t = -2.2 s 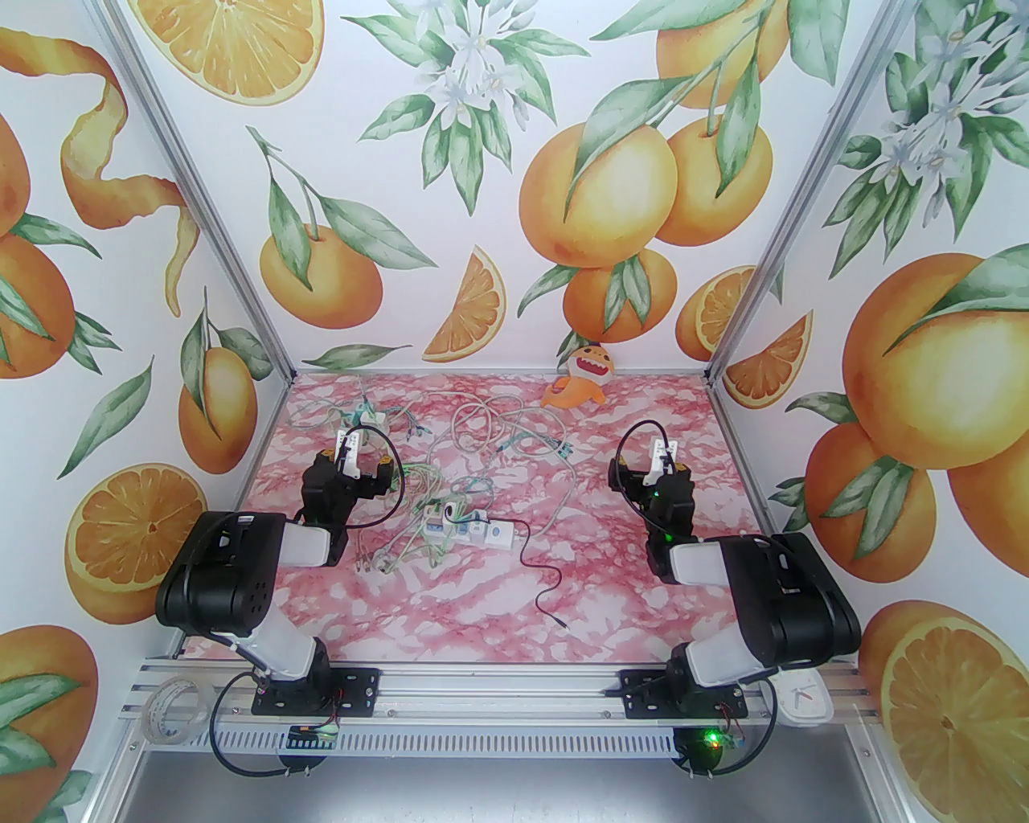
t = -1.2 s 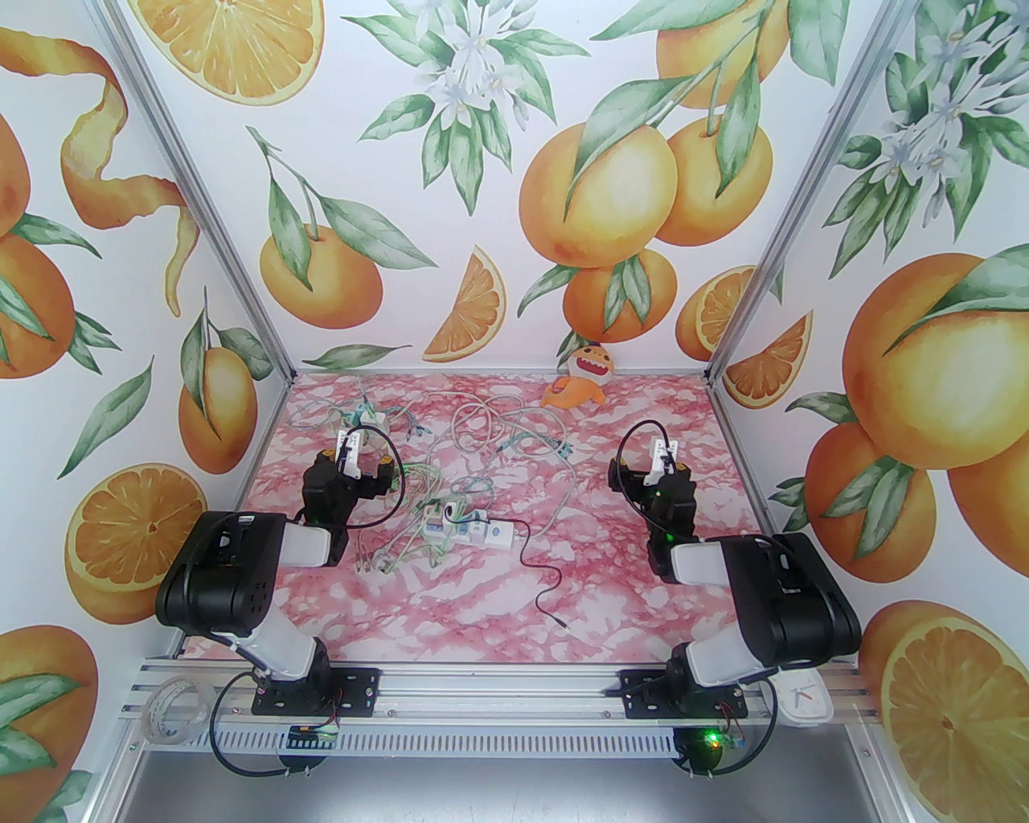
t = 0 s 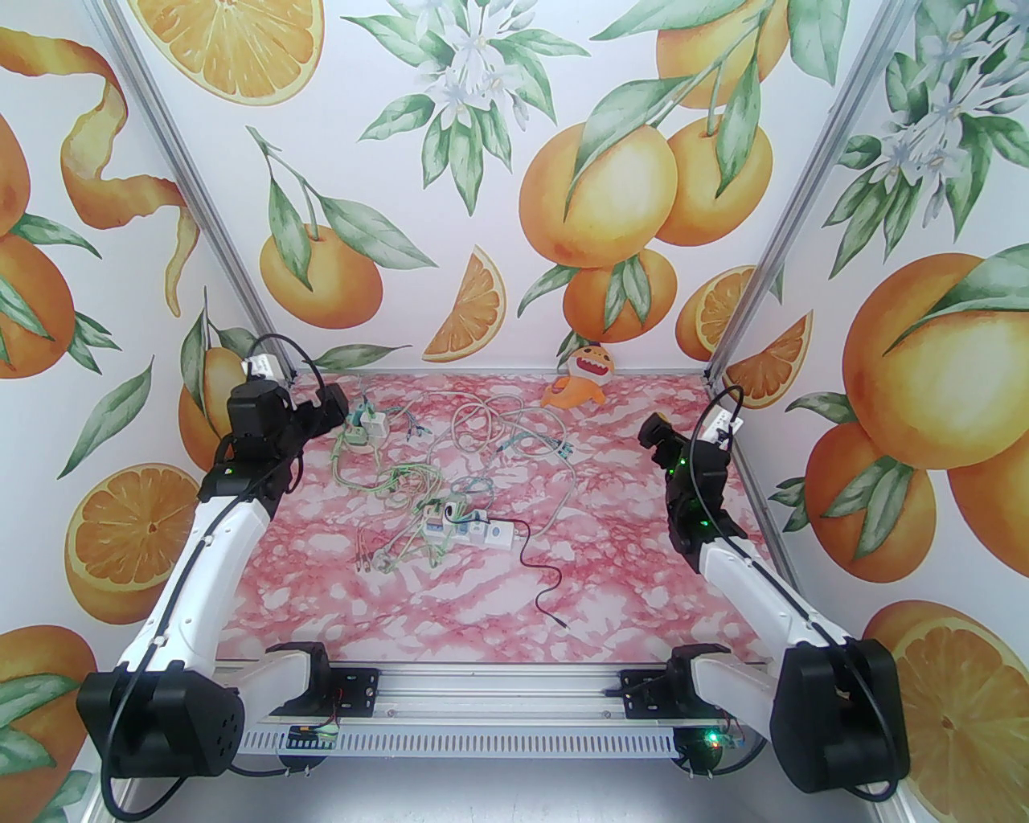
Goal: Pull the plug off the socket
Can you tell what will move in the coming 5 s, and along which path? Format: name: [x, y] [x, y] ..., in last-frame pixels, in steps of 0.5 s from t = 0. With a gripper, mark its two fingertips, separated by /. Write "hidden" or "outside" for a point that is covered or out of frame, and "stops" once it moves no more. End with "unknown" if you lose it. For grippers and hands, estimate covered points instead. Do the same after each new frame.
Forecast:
white and blue power strip: [468, 530] [468, 530] [468, 530] [468, 530] [471, 528] [472, 528] [471, 529] [471, 529] [480, 524] [497, 515] [500, 515]
white plug with black cable: [455, 511] [455, 511] [455, 511] [455, 511] [457, 507] [458, 506] [457, 508] [457, 508] [469, 503] [487, 490] [490, 489]
left gripper: [342, 397]/[326, 394] [400, 468]/[391, 452] [442, 513]/[437, 493] [425, 528]/[421, 508] [432, 521]/[429, 502] [434, 517]/[430, 498] [415, 519]/[410, 500] [425, 522]/[420, 504] [440, 518]/[438, 500] [469, 477]/[466, 460] [455, 479]/[450, 460]
right gripper: [641, 436]/[656, 418] [601, 447]/[611, 428] [539, 505]/[541, 485] [525, 529]/[524, 510] [527, 532]/[525, 513] [524, 529]/[521, 511] [517, 524]/[513, 507] [509, 526]/[505, 508] [513, 533]/[509, 515] [519, 541]/[514, 523] [506, 534]/[501, 516]

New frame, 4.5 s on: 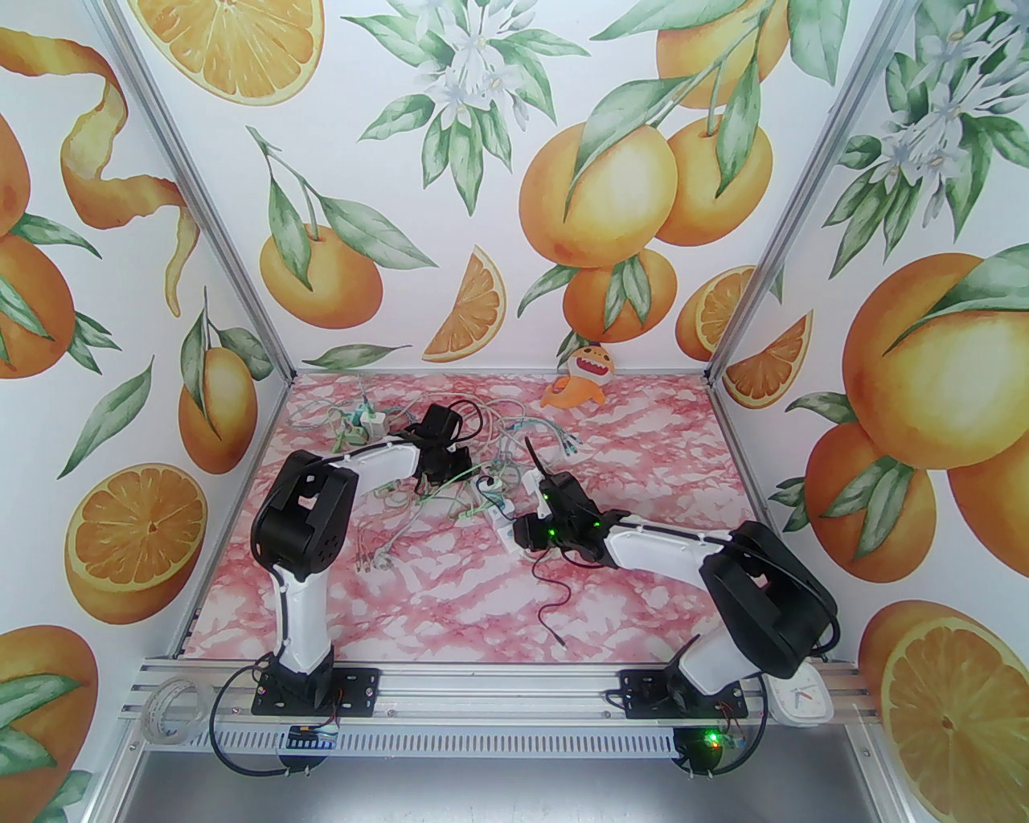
left gripper: [471, 474]/[468, 457] [453, 479]/[449, 461] [436, 484]/[429, 465] [460, 510]/[454, 490] [468, 502]/[461, 482] [477, 486]/[471, 469] stops
right gripper: [519, 542]/[514, 524] [505, 534]/[500, 515] [490, 526]/[486, 506] stops

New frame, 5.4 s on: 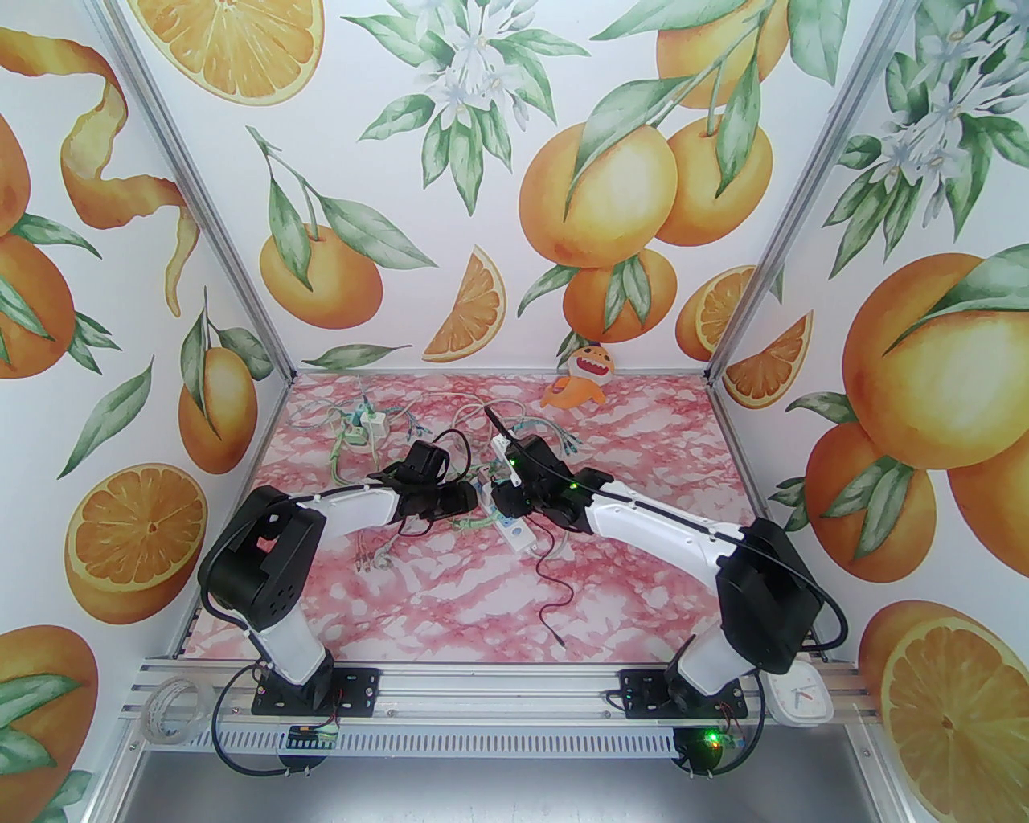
white and blue power strip: [503, 516] [503, 516] [503, 516] [503, 516] [503, 516] [503, 516] [510, 517] [517, 517] [524, 519] [532, 524] [532, 524]
white plug with black cable: [494, 490] [494, 490] [494, 490] [494, 490] [494, 490] [494, 490] [500, 493] [506, 496] [513, 499] [521, 503] hidden
left gripper: [478, 505]/[474, 485] [478, 495]/[474, 476] [473, 487]/[469, 468] [469, 485]/[465, 466] [468, 483]/[463, 464] [466, 481]/[461, 461] [467, 484]/[462, 464] [467, 486]/[463, 467] [468, 488]/[463, 469] [468, 484]/[463, 465] [469, 474]/[464, 454]
right gripper: [498, 511]/[494, 492] [506, 516]/[502, 497] [514, 516]/[510, 498] [519, 516]/[514, 498] [511, 509]/[506, 490] [518, 492]/[514, 473] [539, 498]/[537, 479] [560, 504]/[559, 485] [571, 509]/[571, 490] [542, 509]/[540, 490] [514, 521]/[509, 502]

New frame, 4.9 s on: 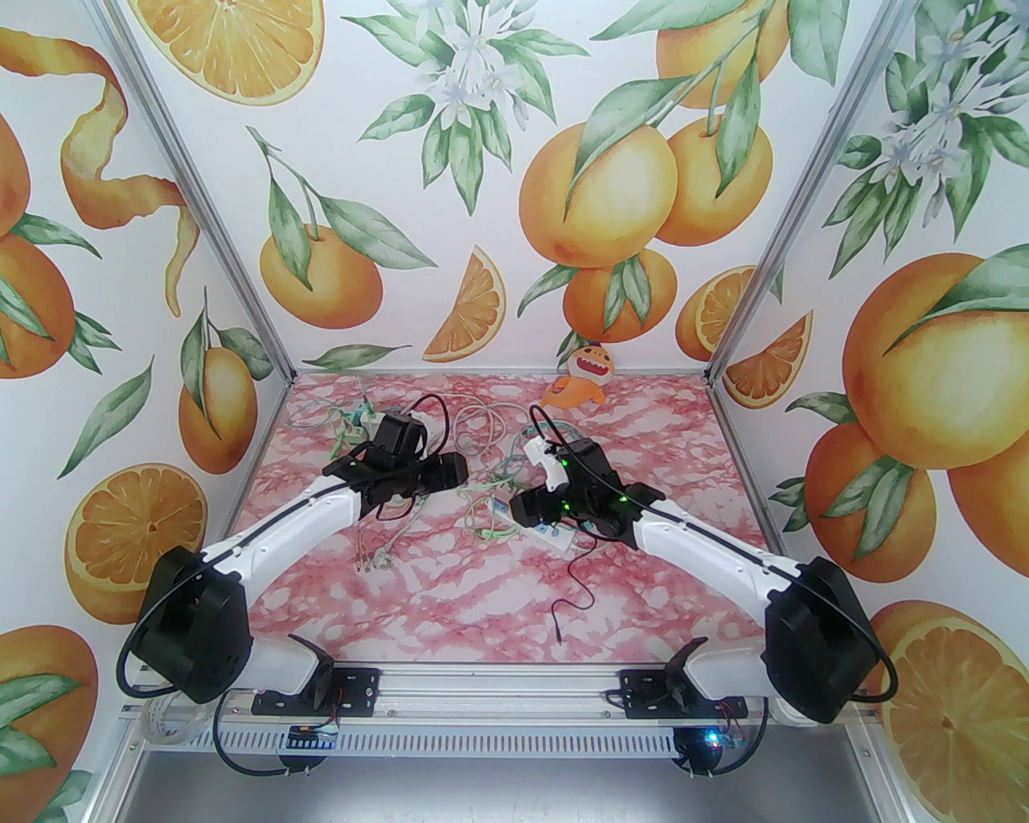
left gripper: [468, 477]/[463, 458] [471, 459]/[466, 440] [478, 451]/[473, 431] [483, 452]/[479, 433] [487, 465]/[486, 446] [488, 483]/[493, 466] stops
right gripper: [516, 521]/[511, 502] [507, 523]/[500, 505] [506, 519]/[499, 502] [503, 518]/[497, 500] [502, 518]/[496, 502] [503, 518]/[497, 502] [502, 520]/[496, 504] [501, 521]/[495, 505] [507, 513]/[501, 496] [517, 500]/[511, 483] [563, 469]/[559, 451]

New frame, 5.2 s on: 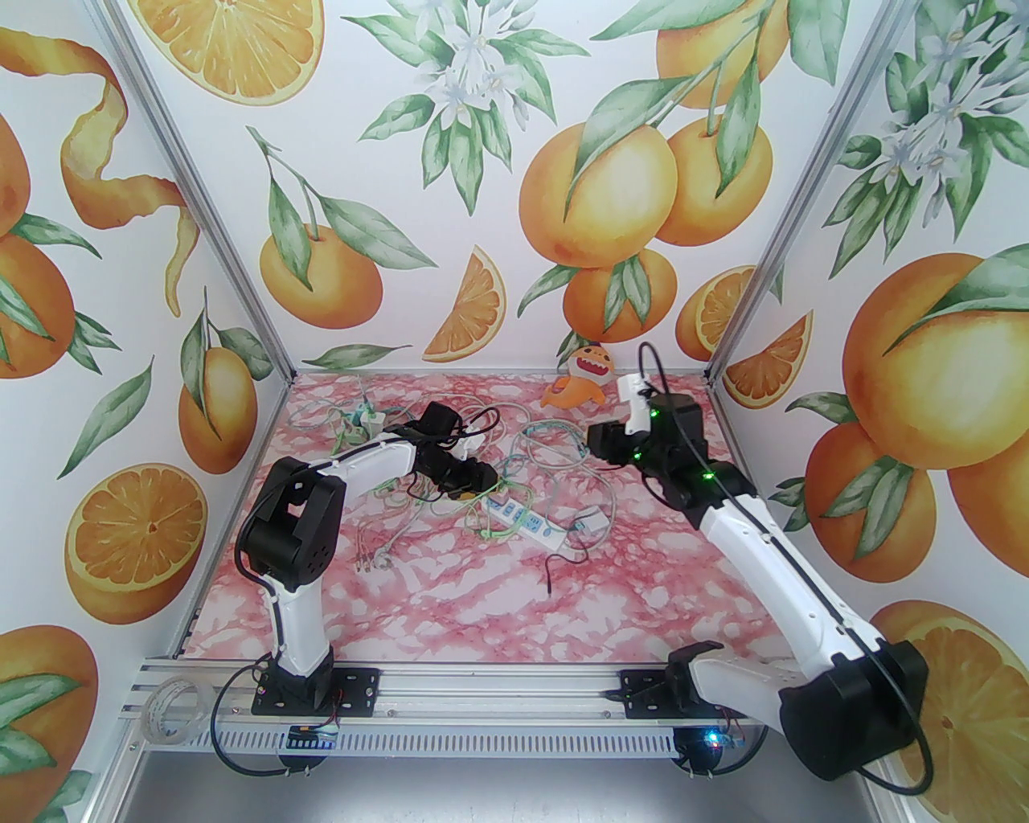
left gripper: [486, 490]/[494, 474] [486, 488]/[492, 472] [486, 485]/[491, 469] [486, 484]/[490, 468] [486, 481]/[490, 464] [484, 473]/[485, 454] [479, 465]/[479, 445] [493, 491]/[493, 470] [519, 506]/[522, 489] [522, 504]/[532, 491] [510, 496]/[525, 486]
right gripper: [592, 452]/[588, 432] [612, 444]/[612, 425] [632, 437]/[635, 418] [644, 467]/[649, 449] [646, 496]/[654, 478] [618, 488]/[627, 468] [576, 492]/[577, 471] [530, 514]/[527, 494] [543, 524]/[541, 505] [549, 529]/[547, 510] [539, 533]/[537, 514]

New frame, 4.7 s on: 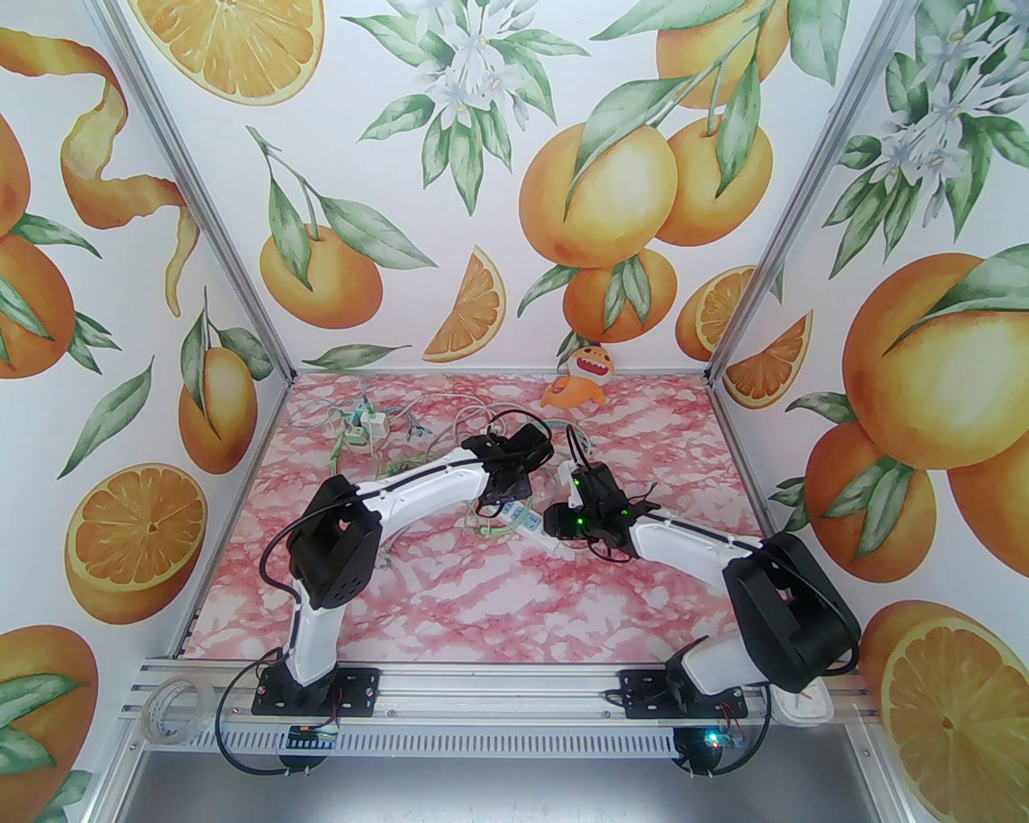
white and blue power strip: [523, 518] [515, 514] [502, 514] stops
left gripper: [516, 500]/[529, 489] [506, 493]/[523, 484] [498, 490]/[517, 481] [496, 488]/[516, 480] [496, 487]/[515, 479] [493, 484]/[512, 476] [489, 480]/[508, 472] [485, 476]/[503, 468] [479, 502]/[493, 491] [470, 550]/[479, 533] [479, 583]/[485, 564]
right gripper: [547, 530]/[545, 511] [534, 535]/[532, 516] [522, 518]/[520, 500] [515, 512]/[512, 496] [510, 509]/[506, 494] [508, 507]/[503, 493] [507, 505]/[502, 491] [507, 504]/[502, 489] [506, 479]/[504, 464] [505, 439]/[509, 422] [506, 444]/[510, 425]

